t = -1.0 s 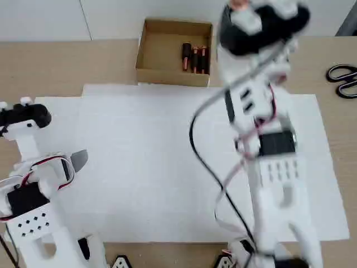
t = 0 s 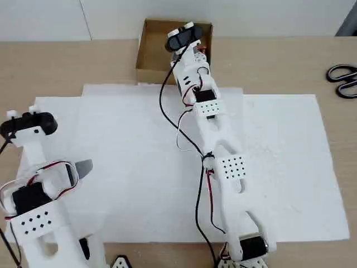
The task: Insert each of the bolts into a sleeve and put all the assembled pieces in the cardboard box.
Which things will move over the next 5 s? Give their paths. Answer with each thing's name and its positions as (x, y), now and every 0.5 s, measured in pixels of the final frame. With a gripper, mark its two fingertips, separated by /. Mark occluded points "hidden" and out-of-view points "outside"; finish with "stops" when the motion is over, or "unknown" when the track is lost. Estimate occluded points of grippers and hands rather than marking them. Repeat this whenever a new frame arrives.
copper bolt in black sleeve: hidden (174, 61) (173, 63) (172, 65) (171, 68) stops
left gripper: (49, 169)/(91, 159) (44, 162)/(87, 151) (38, 170)/(85, 157) (30, 188)/(85, 172) (23, 206)/(85, 187) (23, 202)/(85, 185) (34, 183)/(85, 165) (47, 179)/(91, 164) (54, 184)/(96, 170) (60, 188)/(101, 176) (82, 180)/(124, 177)
right gripper: (176, 51)/(186, 49) (175, 46)/(196, 39) (213, 75)/(233, 71) (279, 124)/(290, 131) (344, 174)/(346, 192) (314, 166)/(348, 177) (279, 154)/(320, 164) (268, 158)/(302, 165) (265, 162)/(297, 167) (262, 166)/(293, 170) (229, 164)/(261, 160)

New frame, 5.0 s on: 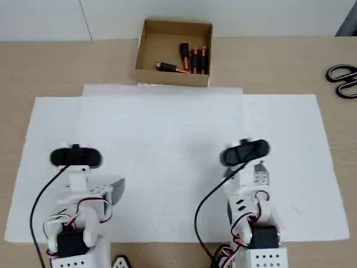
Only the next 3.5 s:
left gripper: (82, 180)/(124, 177) (87, 179)/(129, 179) (92, 179)/(134, 180) (96, 179)/(138, 181) stops

